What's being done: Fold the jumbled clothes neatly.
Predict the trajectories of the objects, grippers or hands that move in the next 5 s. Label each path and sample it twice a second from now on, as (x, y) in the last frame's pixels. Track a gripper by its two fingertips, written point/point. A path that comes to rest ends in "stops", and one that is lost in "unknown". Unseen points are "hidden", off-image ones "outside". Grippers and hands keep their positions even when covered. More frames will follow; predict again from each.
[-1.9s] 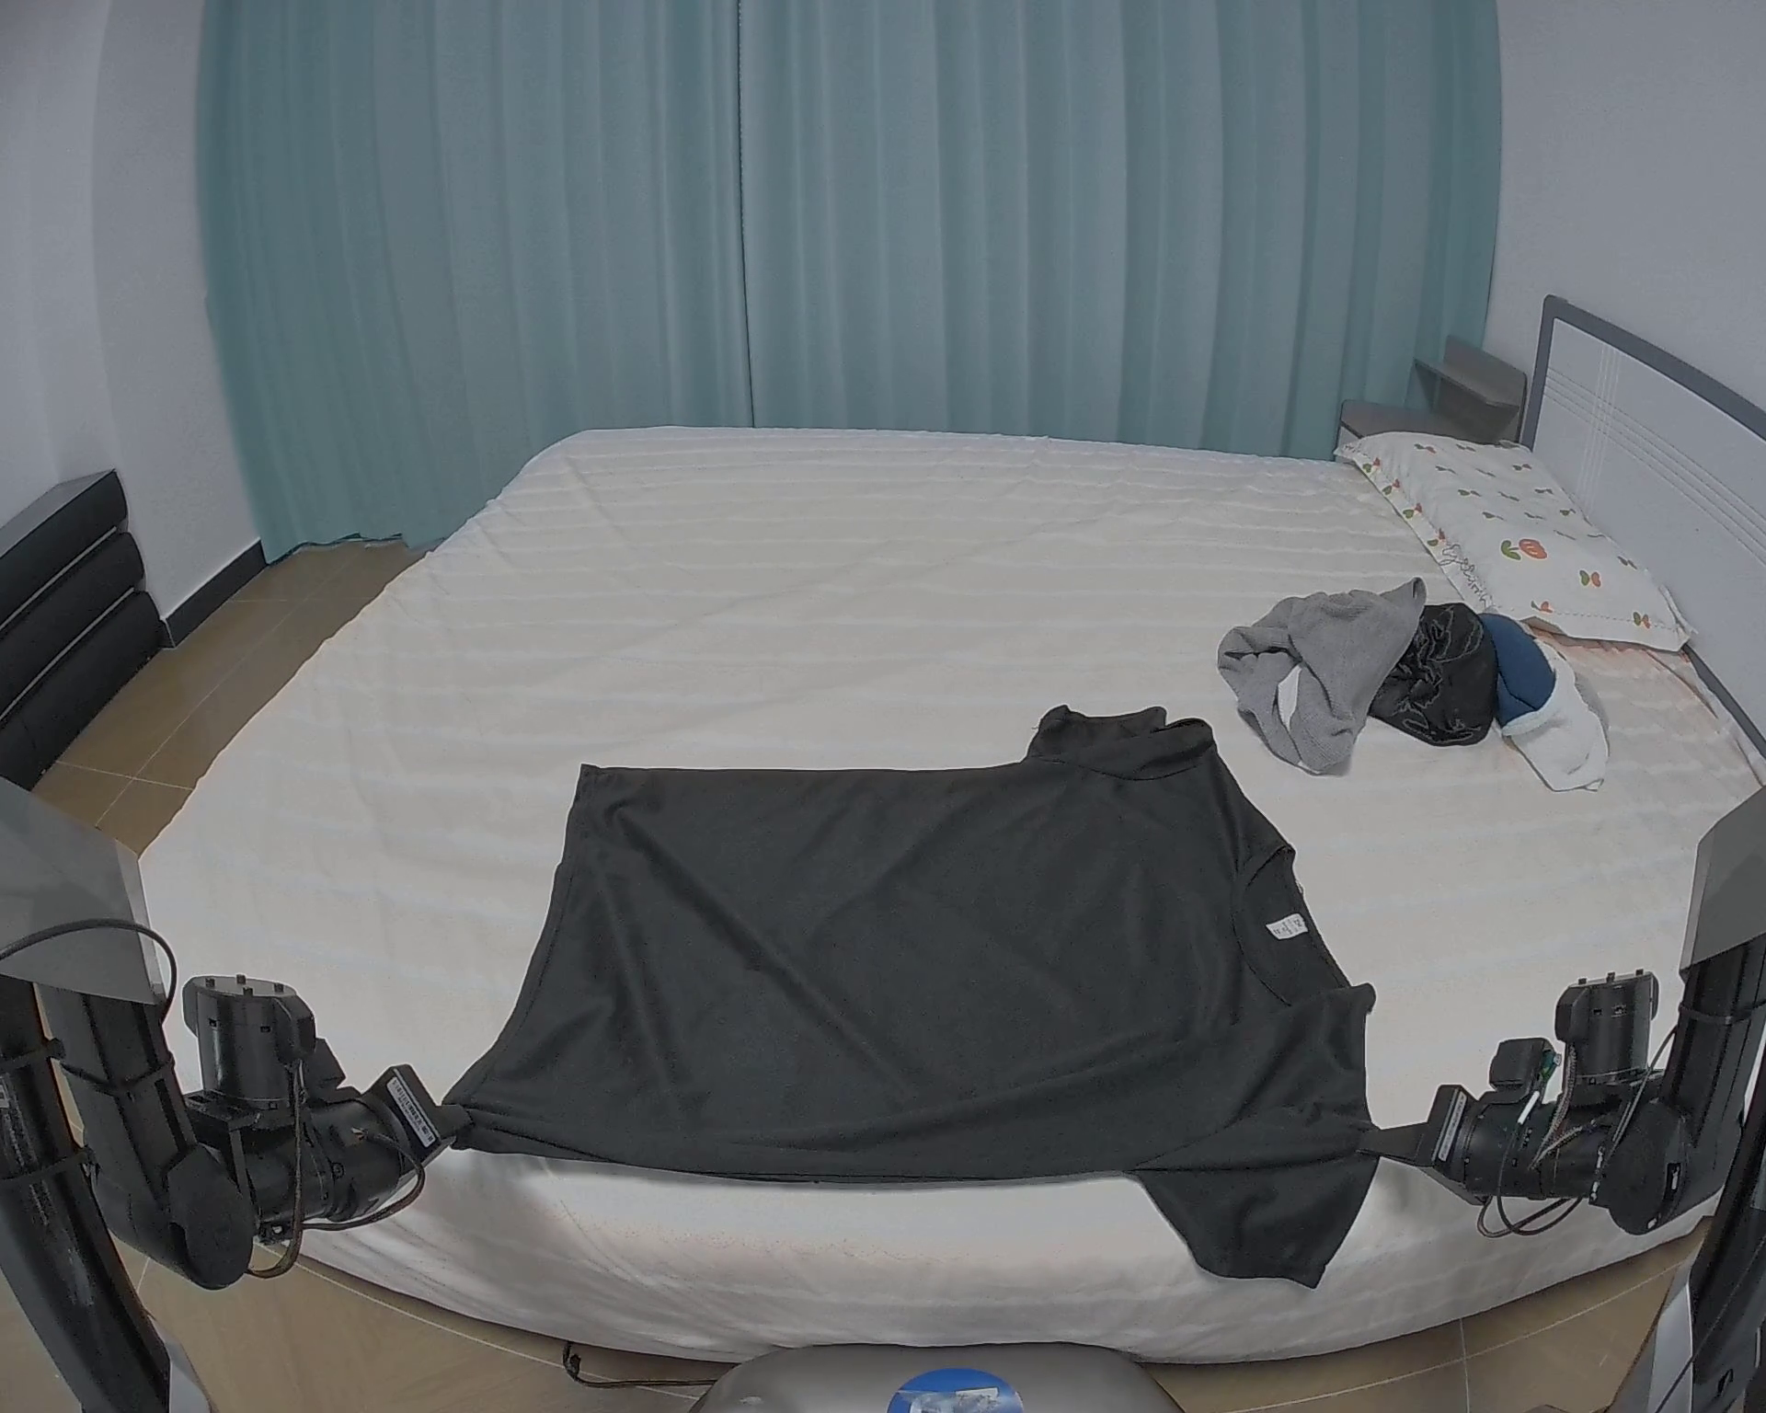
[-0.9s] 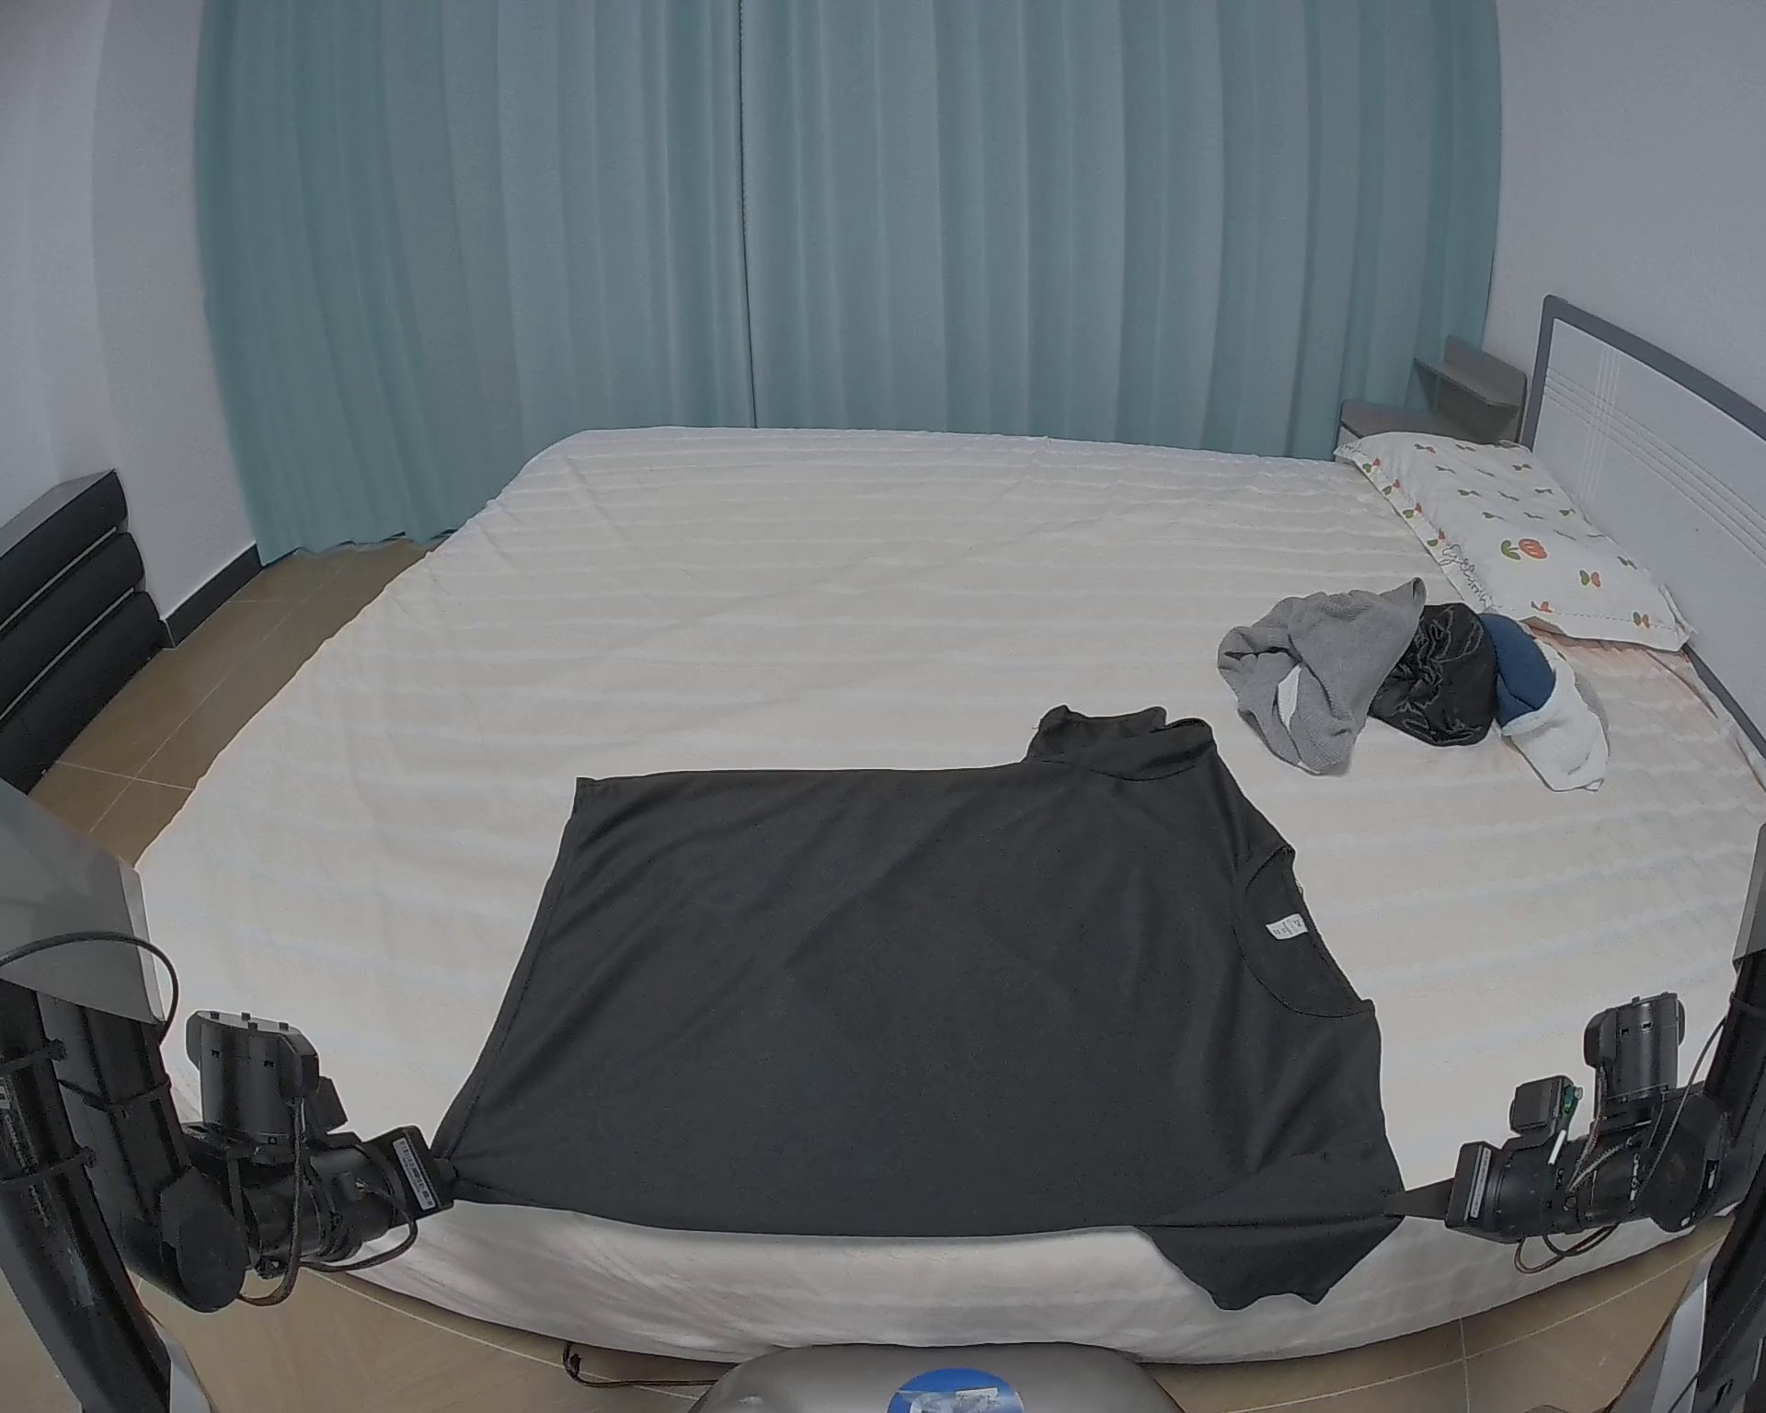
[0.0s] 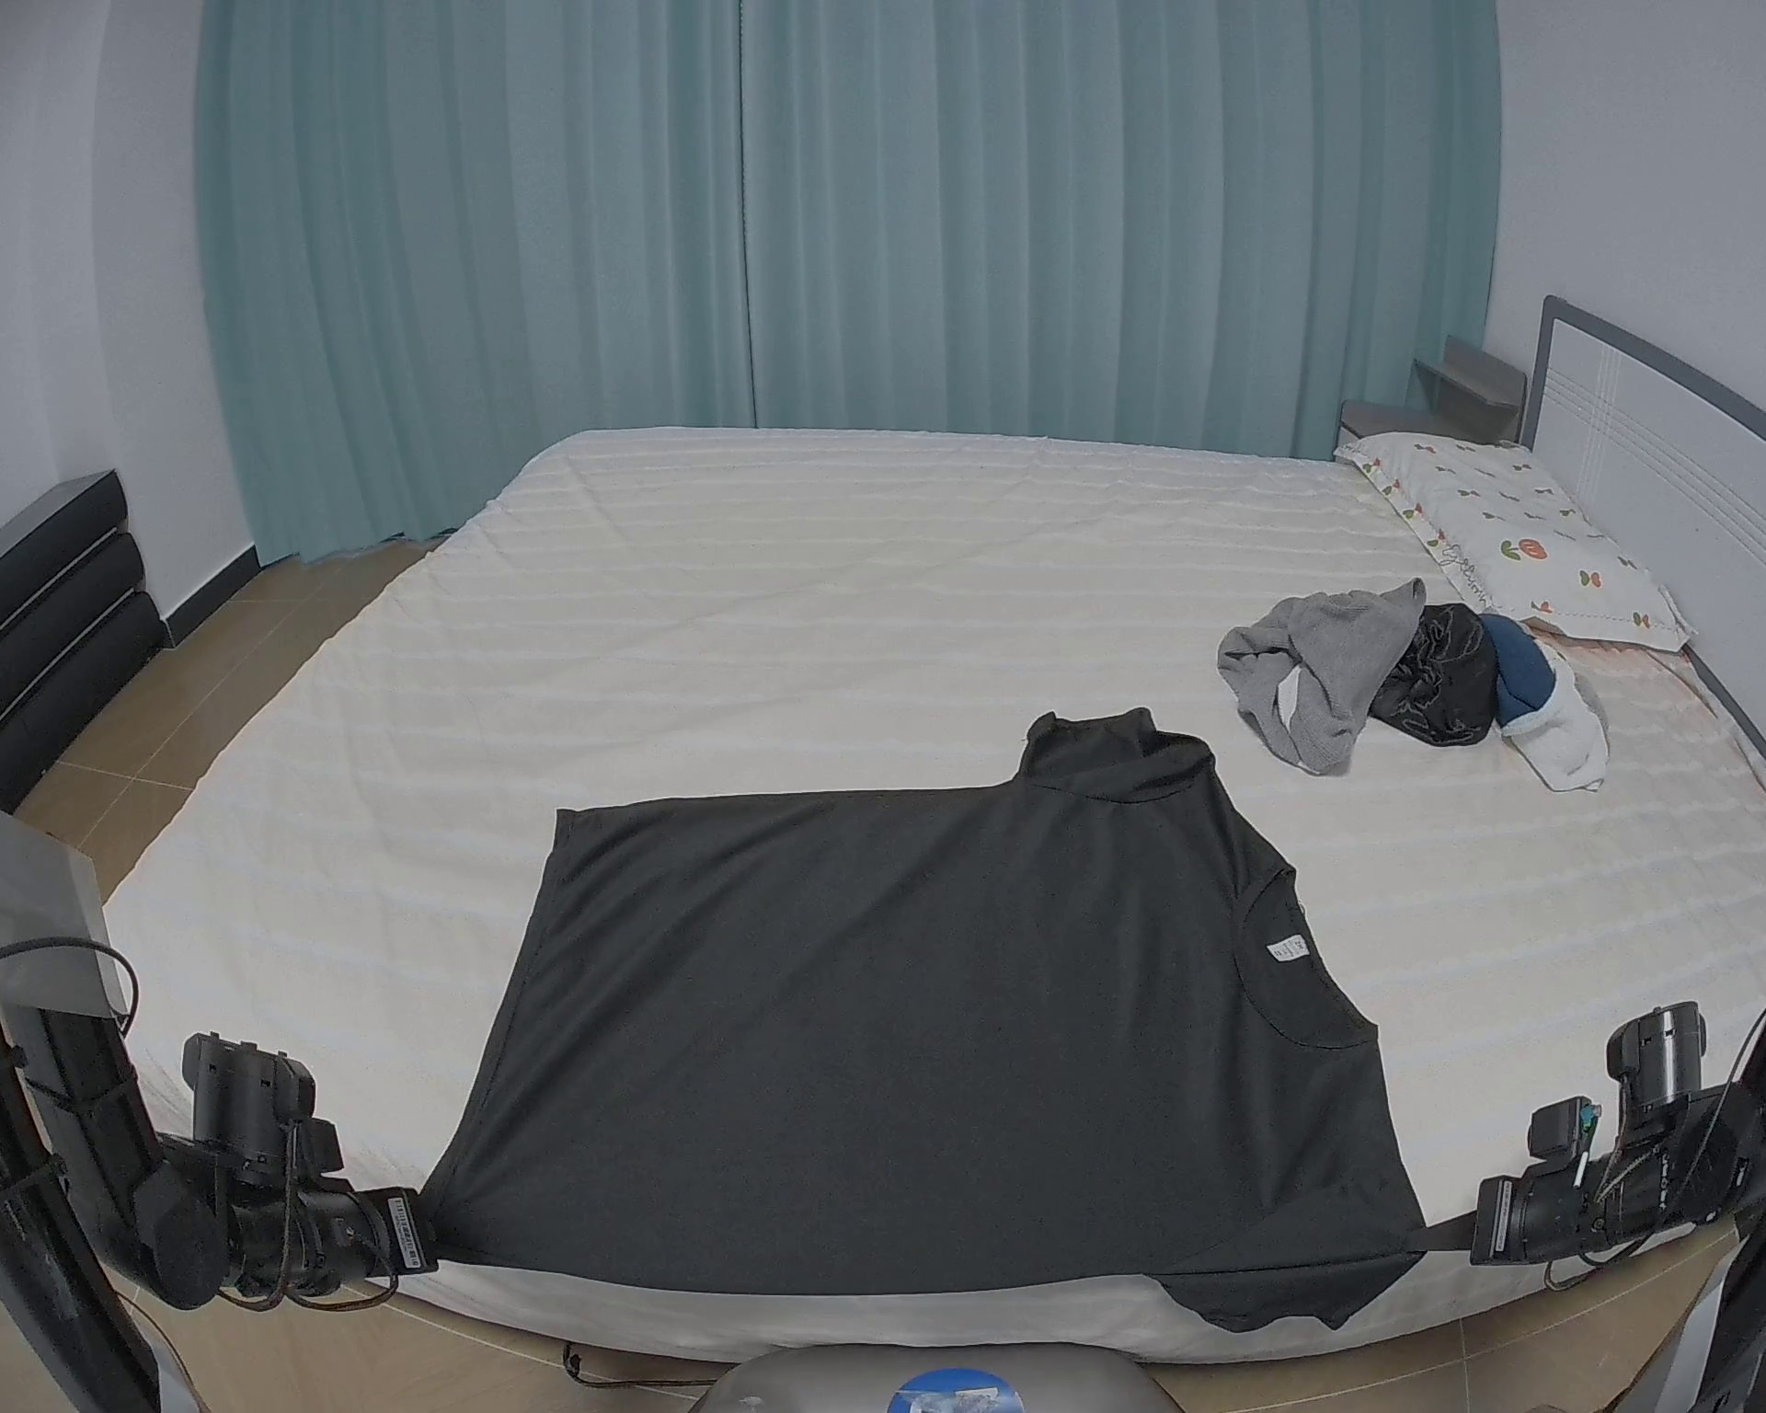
black T-shirt: (935, 1040) (933, 1060) (933, 1034) (933, 1008) (933, 987) (933, 985) (933, 985) (933, 985) (933, 989) (933, 1009) (933, 1024)
robot's left gripper: (420, 1235)/(426, 1235) (407, 1257)/(413, 1256) (400, 1257)/(406, 1257) (403, 1126)/(408, 1123) (424, 1069)/(429, 1065) (447, 1059)/(451, 1054) (470, 1048)/(475, 1044) (446, 1086)/(524, 1013) (425, 1071)/(498, 984) (436, 1078)/(509, 991) (495, 1085)/(571, 993)
robot's right gripper: (1411, 1239)/(1415, 1239) (1425, 1254)/(1429, 1254) (1433, 1258)/(1437, 1258) (1432, 1125)/(1436, 1126) (1414, 1042)/(1418, 1044) (1385, 1026)/(1389, 1028) (1353, 1014)/(1357, 1016) (1311, 1002)/(1382, 1047) (1328, 1004)/(1392, 1062) (1324, 1023)/(1388, 1080) (1324, 1031)/(1388, 1086)

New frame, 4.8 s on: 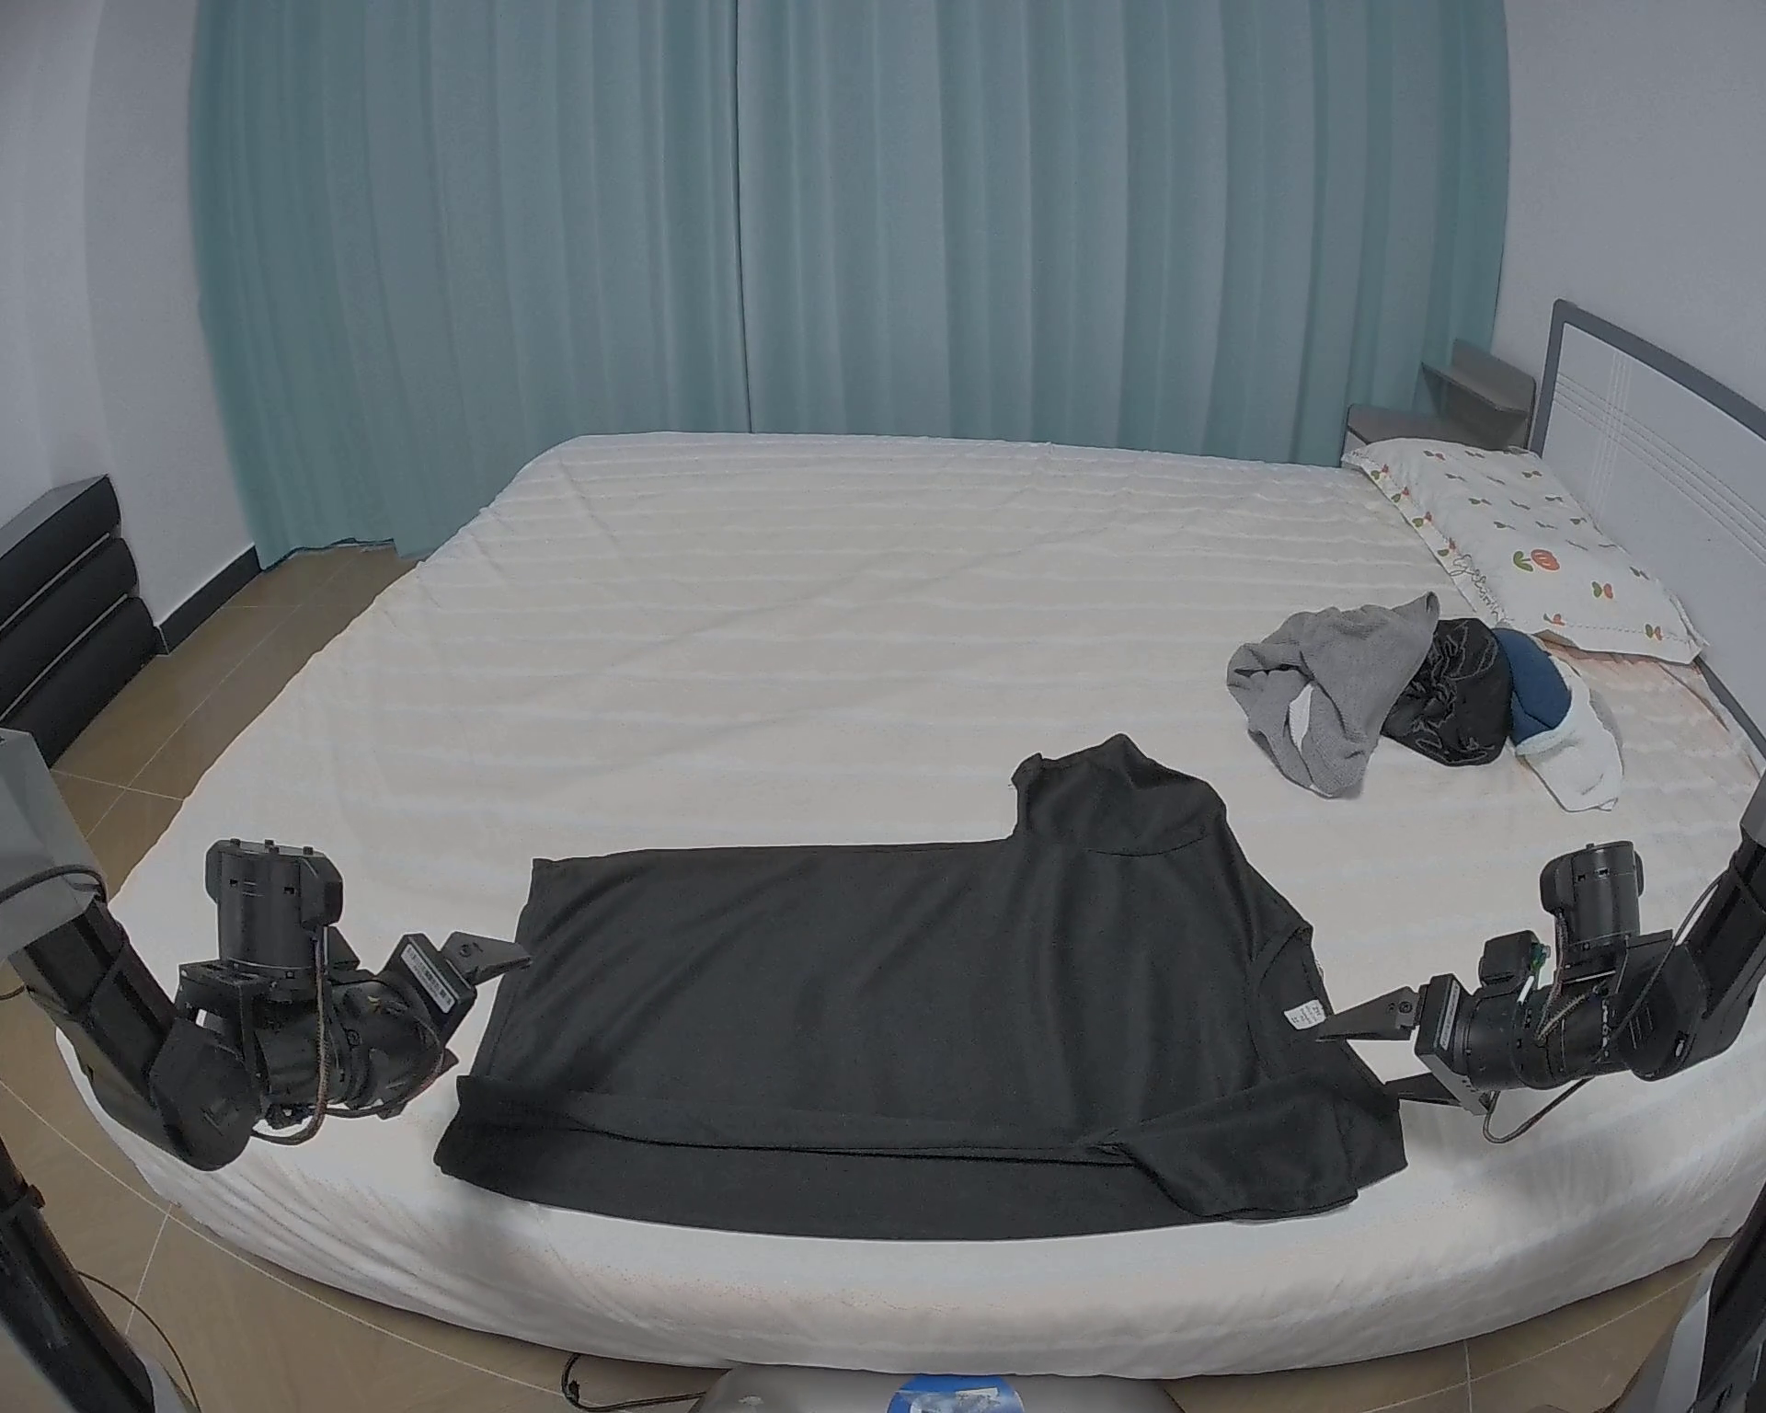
robot's left gripper: (454, 1060)/(524, 964) (525, 1112)/(607, 1027) (508, 1057)/(578, 963) (451, 1006)/(501, 901) (464, 1068)/(533, 978) (473, 1068)/(528, 1000) (490, 1043)/(494, 1038) stops
robot's right gripper: (1324, 1028)/(1388, 1084) (1321, 1041)/(1386, 1095) (1320, 1039)/(1385, 1093) (1322, 1023)/(1385, 1077) (1325, 1018)/(1388, 1073) (1325, 1018)/(1388, 1073) (1306, 1006)/(1371, 1056) (1271, 1027)/(1339, 1064) (1262, 1056)/(1328, 1089) (1313, 1077)/(1316, 1079) (1327, 1013)/(1330, 1016)

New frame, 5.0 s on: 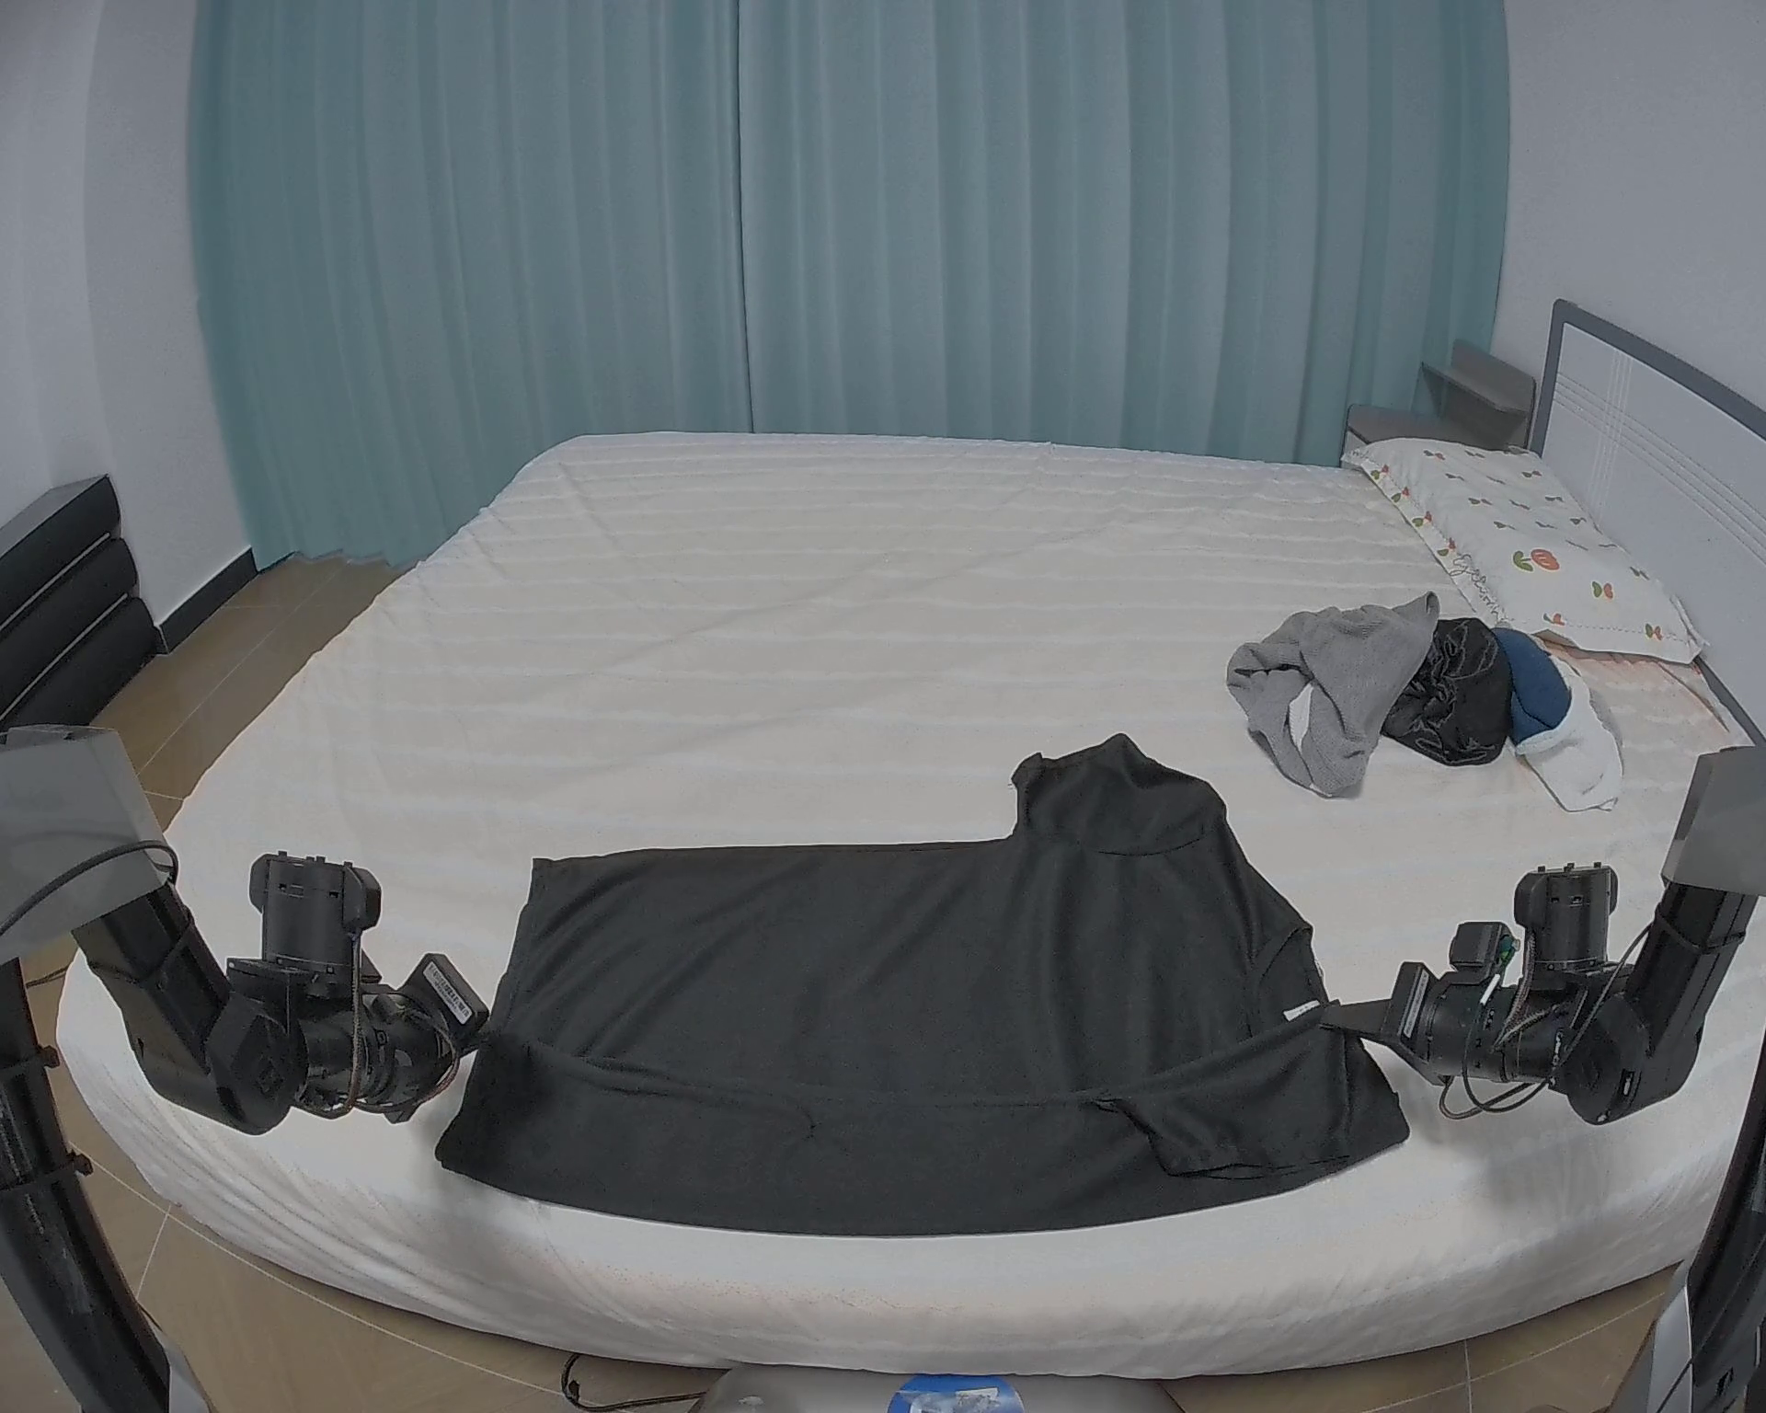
black T-shirt: (933, 1021) (932, 1018) (931, 1016) (930, 1013) (930, 1013) (930, 1013) (930, 1013) (928, 1037) (925, 1054) stops
robot's left gripper: (486, 1038)/(490, 1033) (470, 1027)/(474, 1022) (444, 1008)/(448, 1003) (447, 1014)/(451, 1010) (474, 1037)/(478, 1033) (449, 1086)/(522, 1008) (439, 1078)/(510, 992) (439, 1066)/(508, 978) (436, 1032)/(501, 936) (471, 932)/(532, 840) (505, 901)/(575, 830)
robot's right gripper: (1327, 1013)/(1330, 1016) (1342, 1005)/(1345, 1008) (1357, 1000)/(1360, 1002) (1353, 987)/(1356, 990) (1327, 999)/(1331, 1002) (1289, 992)/(1344, 1034) stops

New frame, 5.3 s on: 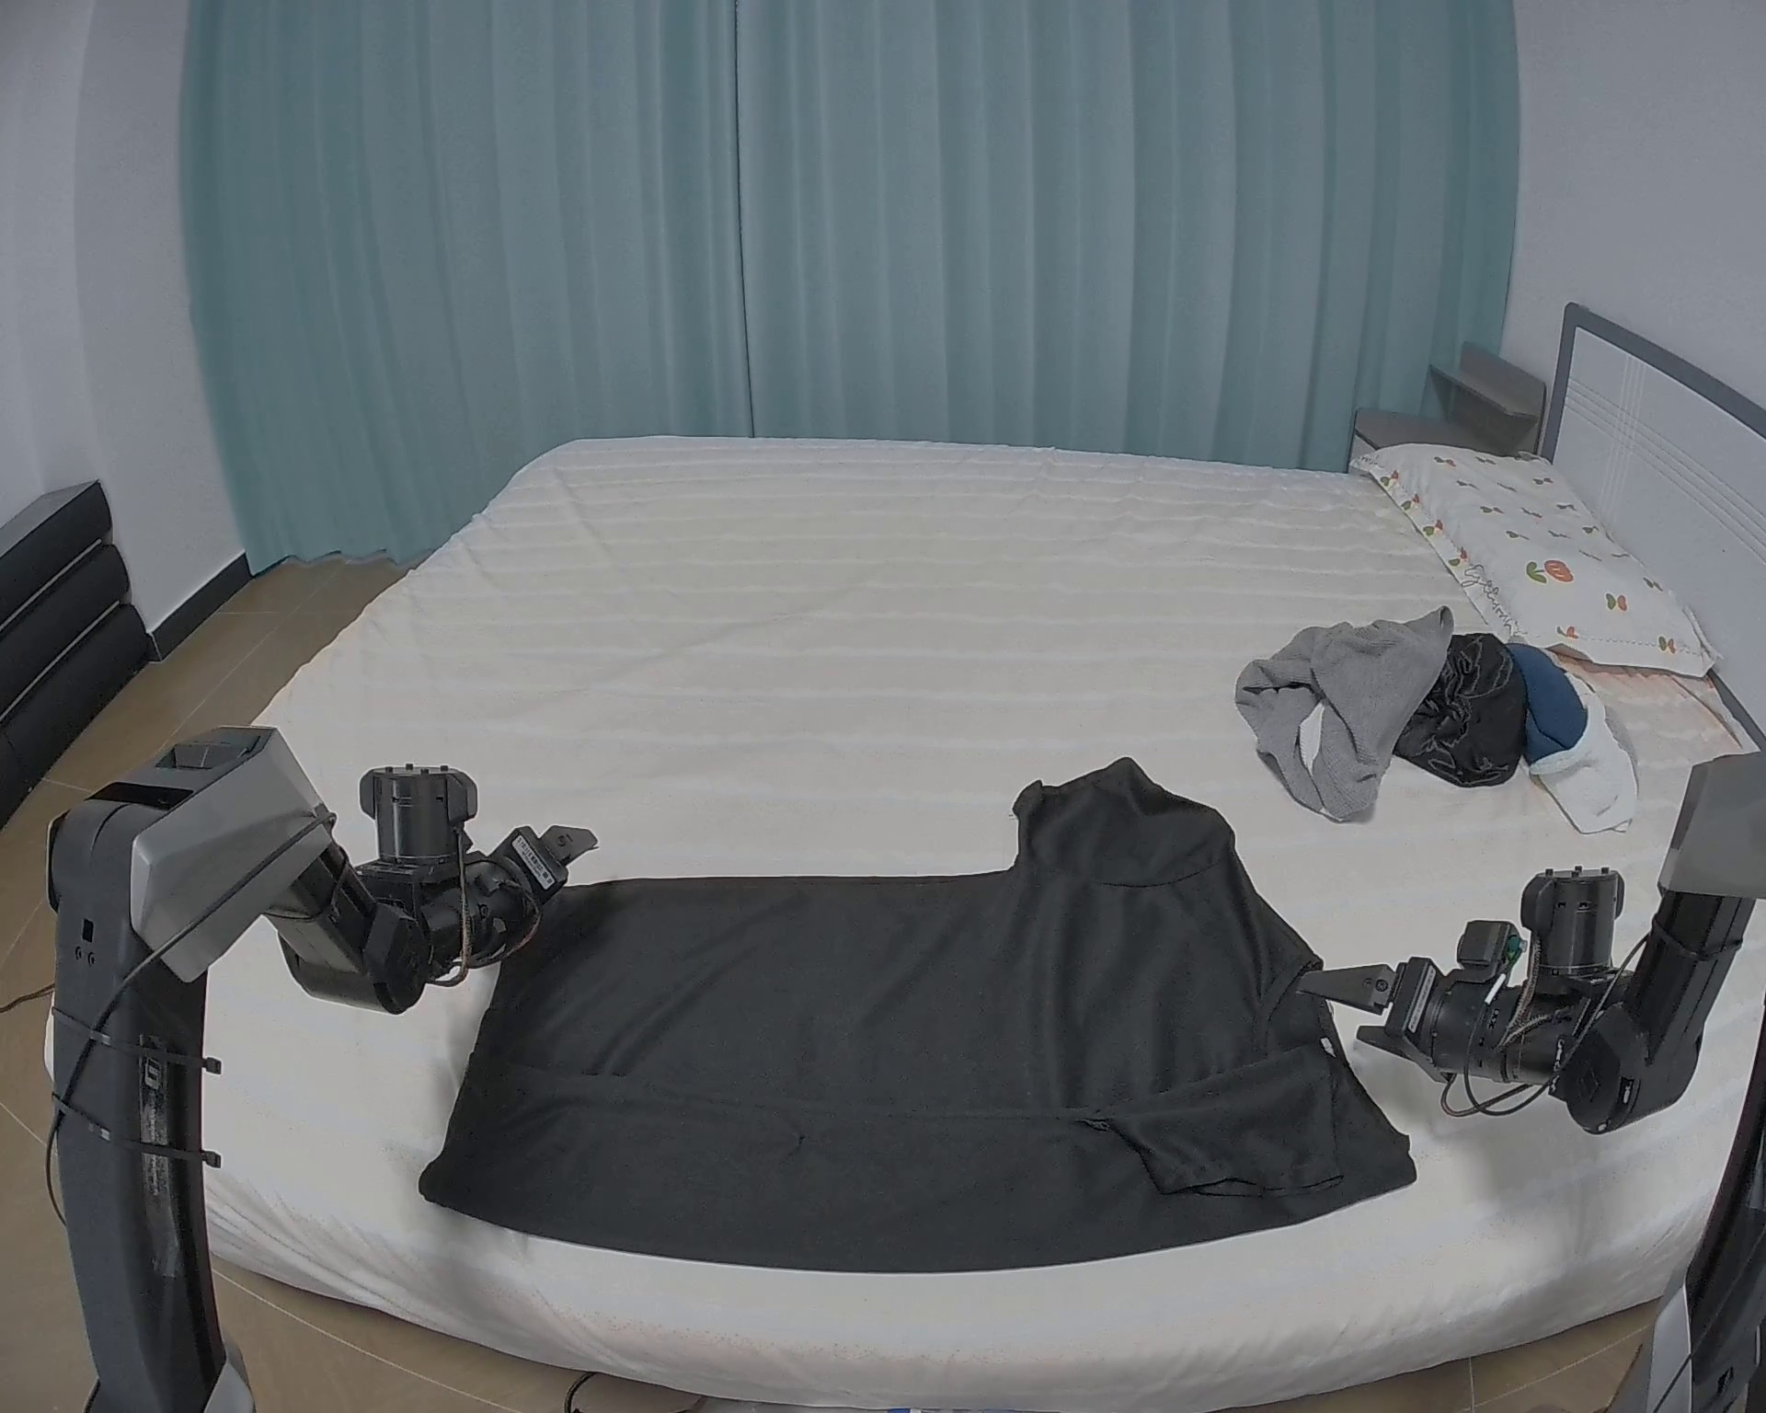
robot's left gripper: (519, 913)/(589, 845) (519, 908)/(562, 866) (520, 862)/(523, 857) (511, 840)/(515, 836) (503, 834)/(507, 829) (500, 831)/(504, 827) (494, 828)/(498, 823) (491, 826)/(495, 821) (491, 827)/(494, 823) (486, 824)/(490, 820) (473, 822)/(477, 817)
robot's right gripper: (1306, 980)/(1362, 1029) (1312, 971)/(1367, 1020) (1282, 918)/(1344, 966) (1214, 817)/(1286, 867) (1173, 811)/(1249, 857) (1237, 867)/(1241, 869) (1247, 878)/(1257, 882) (1195, 837)/(1273, 875) (1187, 832)/(1233, 862) (1217, 838)/(1220, 841) (1257, 785)/(1260, 788)

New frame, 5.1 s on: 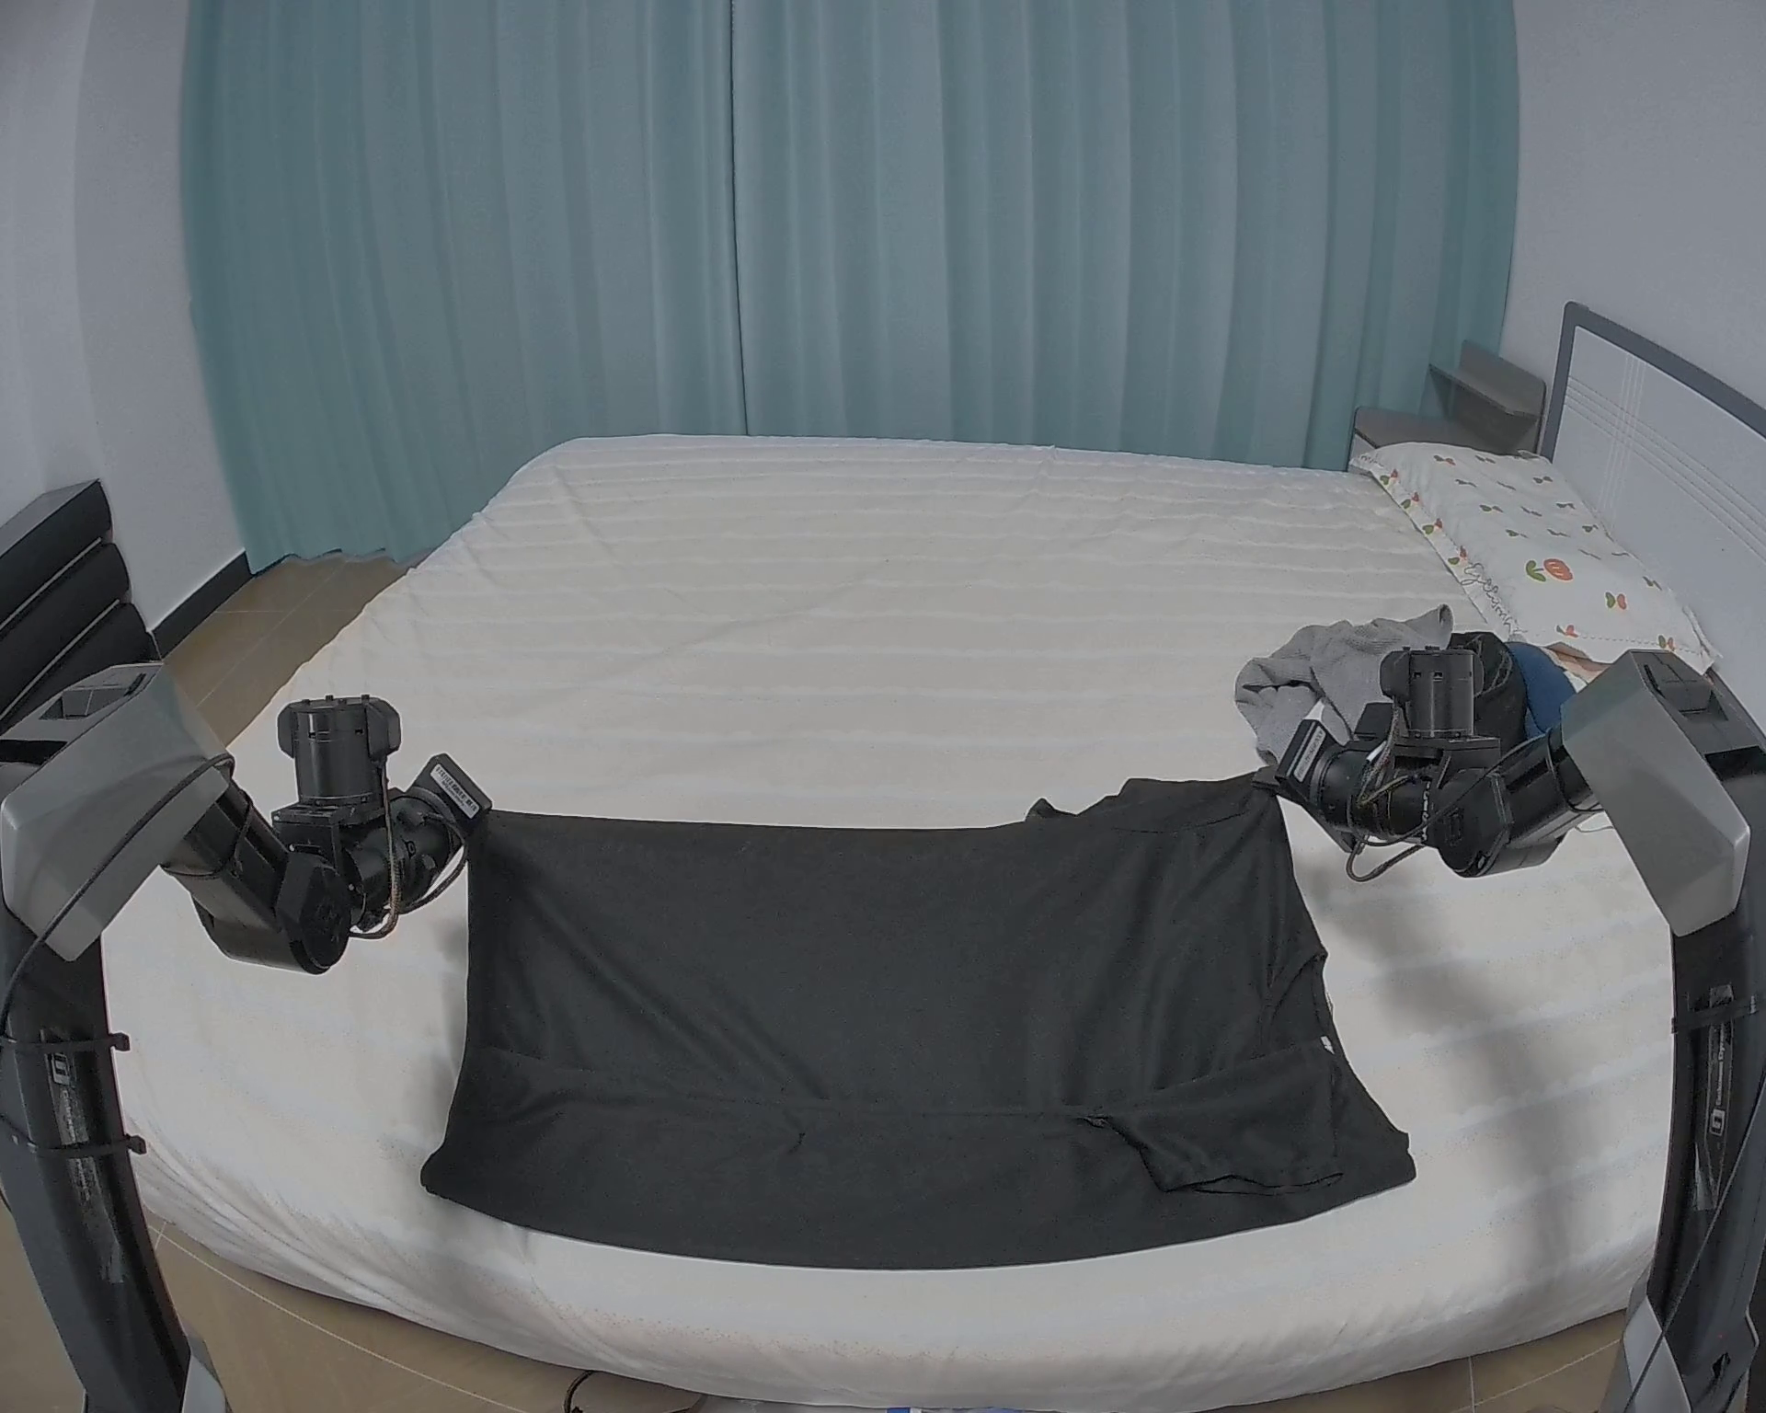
black T-shirt: (908, 1029) (906, 1025) (905, 1024) (907, 1034) (911, 1057) (917, 1083) stops
robot's left gripper: (468, 817)/(472, 812) (455, 801)/(459, 796) (460, 799)/(464, 794) (461, 823)/(465, 818) (457, 877)/(461, 872) (446, 935)/(451, 932) (460, 1005)/(465, 1001) (418, 1038)/(502, 976) (435, 960)/(507, 882) (486, 968)/(532, 919) (475, 939)/(479, 935)
robot's right gripper: (1260, 775)/(1264, 779) (1264, 767)/(1267, 770) (1259, 756)/(1262, 760) (1265, 783)/(1269, 787) (1283, 840)/(1286, 843) (1306, 913)/(1309, 917) (1306, 995)/(1310, 998) (1280, 962)/(1339, 1014) (1275, 905)/(1324, 977) stops

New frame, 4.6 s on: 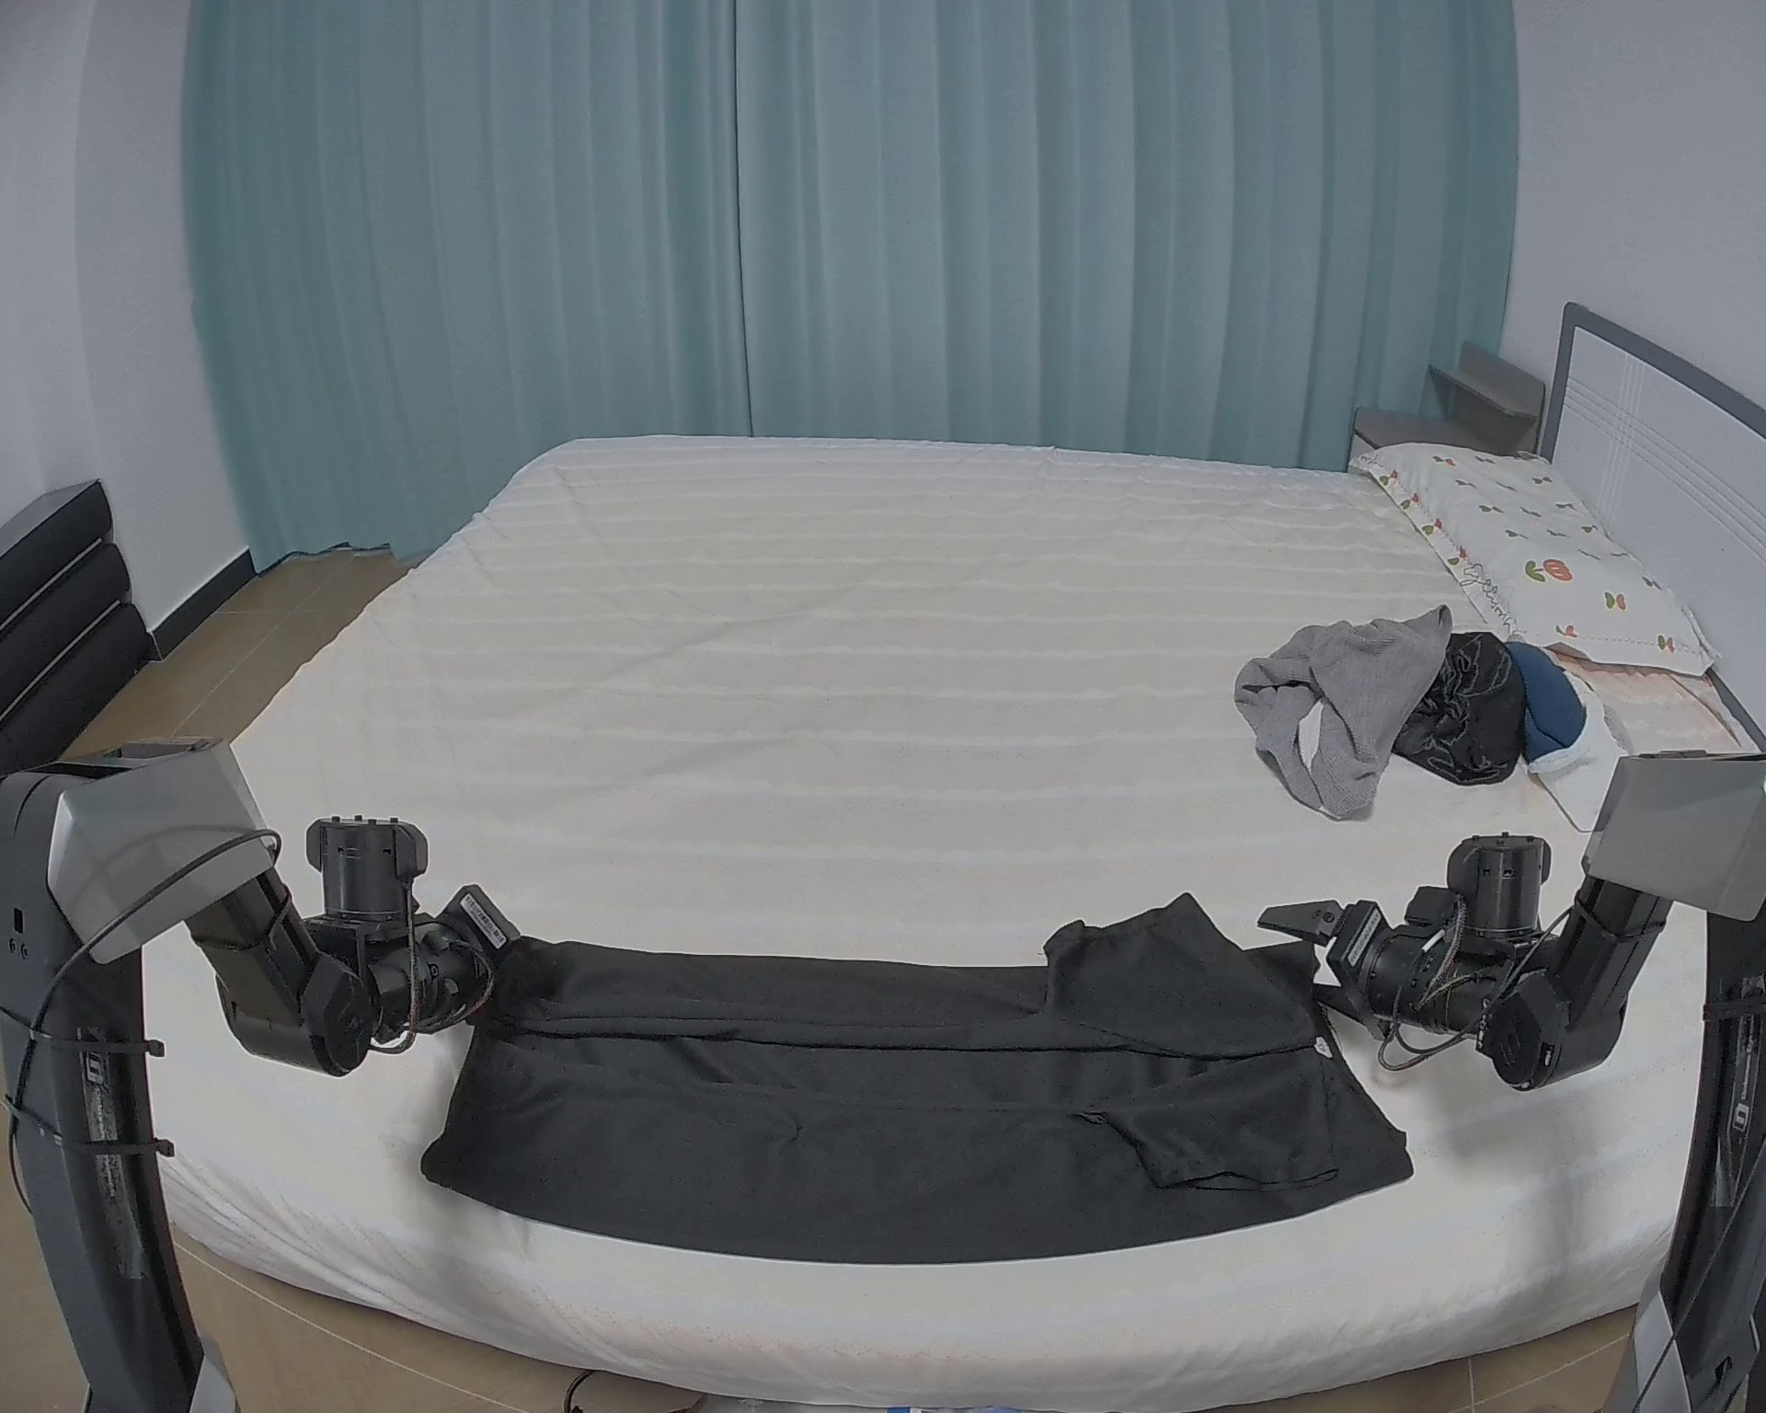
black T-shirt: (919, 1096) (919, 1096) (919, 1096) (919, 1093) (919, 1090) (919, 1032) stops
robot's left gripper: (498, 956)/(515, 937) (472, 936)/(475, 932) (474, 946)/(478, 942) (454, 979)/(502, 912) (435, 1011)/(497, 923) (449, 1004)/(517, 920) (487, 1005)/(576, 959) (524, 1005)/(530, 1001) (512, 1011)/(517, 1008) (505, 1019)/(510, 1016) (494, 1024)/(499, 1021)
robot's right gripper: (1269, 914)/(1317, 985) (1272, 914)/(1316, 980) (1301, 948)/(1304, 953) (1297, 914)/(1335, 972) (1307, 904)/(1352, 982) (1309, 897)/(1355, 976) (1303, 899)/(1349, 977) (1285, 898)/(1333, 975) (1247, 948)/(1310, 1001) (1282, 991)/(1286, 994) (1293, 987)/(1296, 990)

